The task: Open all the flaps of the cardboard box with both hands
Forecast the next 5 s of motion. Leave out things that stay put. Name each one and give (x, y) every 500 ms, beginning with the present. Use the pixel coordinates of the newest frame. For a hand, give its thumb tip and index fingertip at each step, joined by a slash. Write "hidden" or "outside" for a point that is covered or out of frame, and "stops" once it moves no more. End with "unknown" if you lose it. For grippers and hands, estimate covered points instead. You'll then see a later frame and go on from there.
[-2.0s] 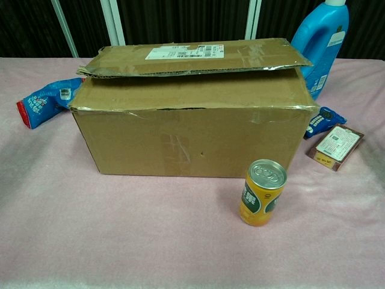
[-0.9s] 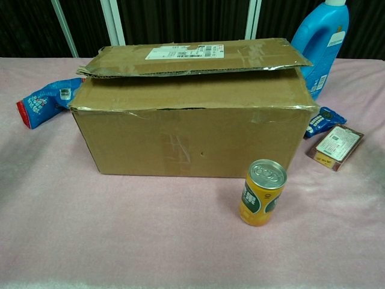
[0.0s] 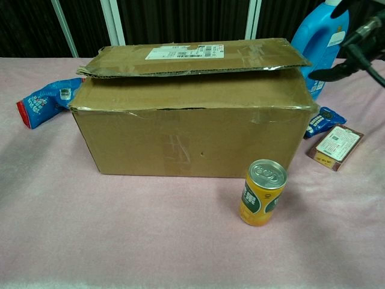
left robot hand: outside outside outside outside outside outside outside outside outside (85, 20)/(120, 15) (115, 40)/(131, 37)
right robot hand: (310, 76)/(333, 16) (275, 89)/(261, 10) (263, 75)/(254, 13) (253, 7)/(248, 0) outside outside outside outside outside outside outside

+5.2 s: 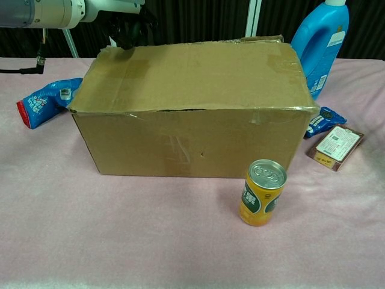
left robot hand: (128, 48)/(136, 46) (124, 18)/(130, 16) outside outside (65, 8)/(114, 41) outside outside outside outside outside outside
right robot hand: outside outside outside outside outside outside outside outside (217, 49)/(204, 76) (195, 63)/(190, 87) (205, 70)/(198, 82)

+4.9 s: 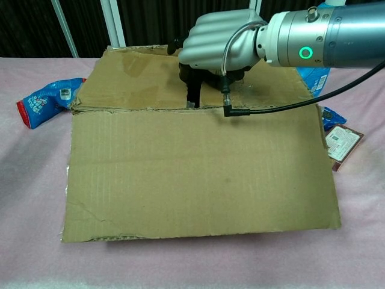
left robot hand: outside outside outside outside outside outside outside outside outside (60, 17)/(70, 0) (163, 23)/(181, 29)
right robot hand: (203, 73)/(196, 85) (214, 53)/(208, 65) (238, 15)/(234, 25) (274, 5)/(260, 7) outside outside outside outside outside outside outside

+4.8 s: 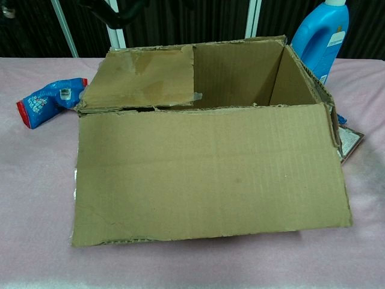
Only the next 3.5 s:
left robot hand: (143, 3)/(165, 0) (193, 52)/(205, 73) (191, 75)/(197, 82) (171, 37)/(175, 48) outside outside outside outside

